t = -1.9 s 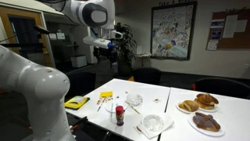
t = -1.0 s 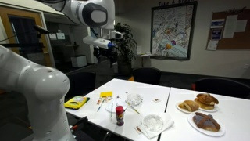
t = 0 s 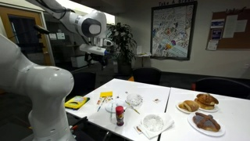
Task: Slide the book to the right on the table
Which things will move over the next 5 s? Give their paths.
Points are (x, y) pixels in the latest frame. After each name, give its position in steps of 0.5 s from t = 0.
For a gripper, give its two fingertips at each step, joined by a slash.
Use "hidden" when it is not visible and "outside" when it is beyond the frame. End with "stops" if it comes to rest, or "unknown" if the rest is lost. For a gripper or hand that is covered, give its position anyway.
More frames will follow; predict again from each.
gripper: (103, 70)/(91, 67) (92, 78)/(80, 76) (86, 81)/(76, 79) (83, 83)/(73, 81) (83, 84)/(74, 81) (80, 87)/(76, 85) (74, 89)/(74, 89) (71, 92)/(71, 92) (71, 97)/(71, 97) (70, 99)/(70, 99) (72, 97)/(72, 97)

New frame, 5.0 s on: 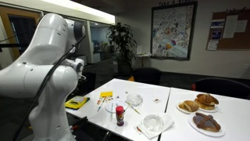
yellow book-like crayon box: (76, 102) (76, 102) (79, 102) (82, 103) (84, 103) (84, 103) (84, 103) (84, 103) (85, 103) (89, 104) (94, 104)
gripper: (72, 97)/(72, 97) (69, 99)/(69, 98) (75, 102)/(75, 102) (77, 100)/(77, 100) (81, 94)/(81, 94) (79, 94)/(79, 94) (75, 95)/(75, 95) (75, 99)/(75, 99) (76, 102)/(76, 102) (78, 106)/(78, 106) (82, 109)/(82, 109)

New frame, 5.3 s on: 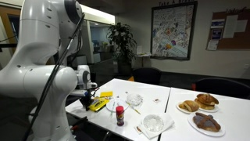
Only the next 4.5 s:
yellow book-like crayon box: (98, 104) (100, 102) (101, 101) (101, 101) (101, 101) (101, 101) (107, 99) stops
white paper plate: (117, 105) (118, 104) (118, 104) (118, 104) (118, 104) (118, 104) (121, 103) stops
clear glass bowl: (134, 100) (135, 100) (135, 100) (135, 100) (135, 100) (135, 100) (138, 100) stops
green paintbrush: (113, 108) (119, 107) (121, 107) (121, 107) (121, 107) (121, 106) (122, 105) stops
colorful paper paint strip: (107, 99) (109, 96) (110, 96) (110, 96) (110, 96) (110, 95) (112, 94) stops
gripper: (88, 110)/(88, 110) (99, 106)/(99, 106) (102, 101)/(102, 101) (91, 99)/(91, 99) (90, 102)/(90, 102) (96, 104)/(96, 104) (103, 103)/(103, 103) (105, 103)/(105, 103) (101, 98)/(101, 98) (94, 93)/(94, 93)

